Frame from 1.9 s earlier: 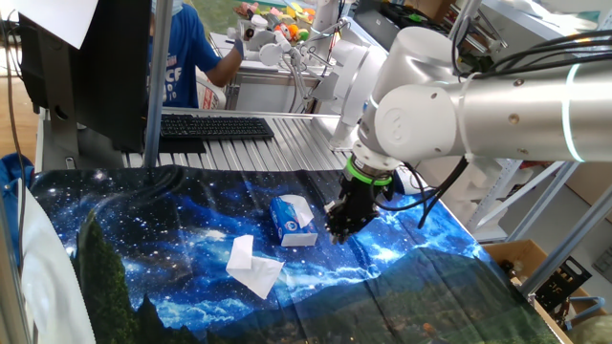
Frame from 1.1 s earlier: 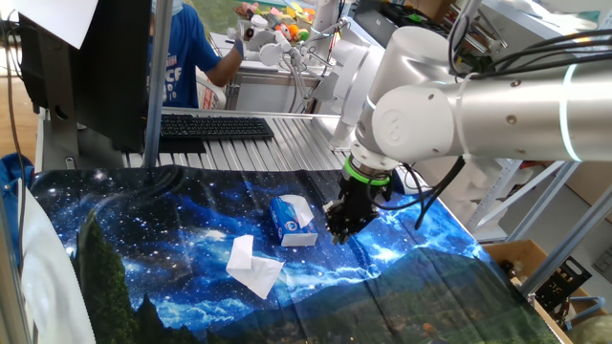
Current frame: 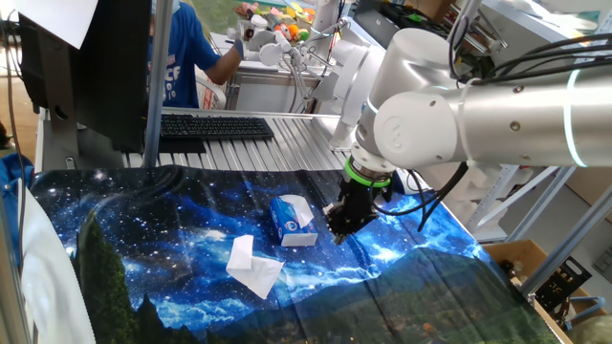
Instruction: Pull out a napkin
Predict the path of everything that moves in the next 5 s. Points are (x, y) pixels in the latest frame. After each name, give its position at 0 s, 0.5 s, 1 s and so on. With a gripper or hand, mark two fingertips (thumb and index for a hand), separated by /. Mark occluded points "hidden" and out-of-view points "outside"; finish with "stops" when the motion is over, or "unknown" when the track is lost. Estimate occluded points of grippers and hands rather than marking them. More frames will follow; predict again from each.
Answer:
black robot gripper: (336, 244)/(339, 244) (336, 244)/(339, 244) (336, 245)/(339, 245) (335, 246)/(339, 246) (335, 244)/(339, 244) (332, 233)/(336, 233) (314, 202)/(318, 202) (302, 183)/(306, 183) stops
human hand on the right: (238, 32)/(247, 31) (238, 32)/(247, 31) (237, 32)/(246, 30) (237, 31)/(245, 29) (236, 30)/(245, 28) (235, 28)/(244, 26) (232, 25)/(241, 22) (229, 22)/(239, 19) stops

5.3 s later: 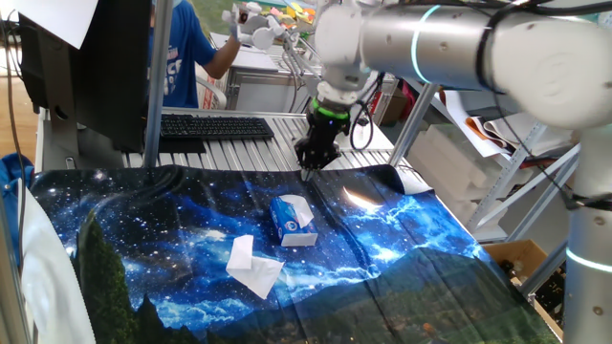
black robot gripper: (303, 180)/(307, 180) (303, 179)/(307, 179) (304, 178)/(308, 178) (304, 180)/(308, 180) (300, 180)/(304, 180) (295, 181)/(310, 182) (287, 180)/(312, 183) (284, 185)/(313, 189) (284, 192)/(312, 195) (286, 196)/(308, 199) (288, 199)/(304, 201)
human hand on the right: (232, 17)/(242, 14) (237, 14)/(247, 11) (242, 10)/(253, 6) (244, 8)/(255, 4) (243, 10)/(253, 5) (242, 11)/(253, 6) (241, 13)/(251, 9) (240, 18)/(251, 13) (240, 23)/(251, 19) (240, 28)/(251, 23) (240, 30)/(251, 26)

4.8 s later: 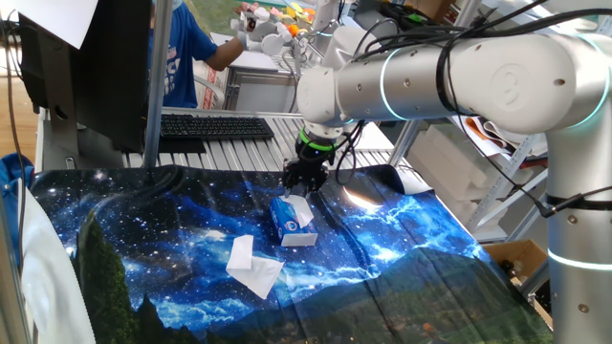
white napkin: (299, 208) (300, 208) (300, 207) (301, 204) (300, 199) stops
black robot gripper: (288, 199)/(304, 201) (288, 200)/(303, 201) (295, 198)/(298, 199) (294, 192)/(298, 193) (297, 181)/(301, 182) (303, 175)/(306, 176) (307, 175)/(311, 176) stops
human hand on the right: (240, 30)/(251, 25) (240, 32)/(251, 27) (241, 28)/(251, 23) (240, 20)/(251, 15) (241, 10)/(253, 6) (244, 5)/(256, 1) (247, 5)/(258, 1) (248, 5)/(259, 1) (248, 6)/(258, 2) (239, 15)/(250, 11) (231, 41)/(241, 37)

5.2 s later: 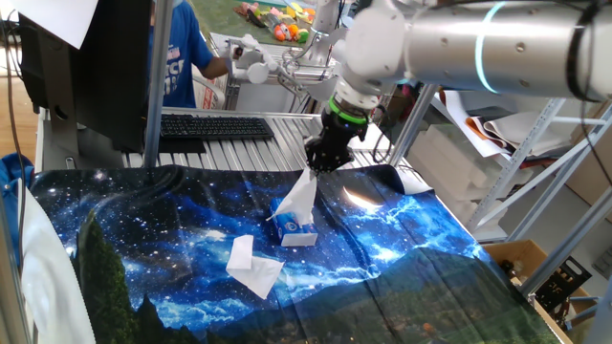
white napkin: (297, 199) (297, 196) (306, 179) (300, 176) (292, 209) (307, 221) (313, 253) (309, 297) stops
black robot gripper: (311, 177)/(315, 178) (310, 174)/(314, 175) (313, 144)/(317, 145) (310, 139)/(314, 140) (302, 172)/(306, 173) (318, 185)/(322, 186) (327, 200)/(334, 203) (323, 208)/(339, 215) (315, 219)/(340, 227) stops
human hand on the right: (228, 55)/(237, 52) (229, 54)/(238, 49) (228, 31)/(237, 26) (221, 31)/(231, 25) (217, 46)/(228, 39) (224, 51)/(234, 45) (228, 60)/(238, 54) (228, 65)/(238, 60) stops

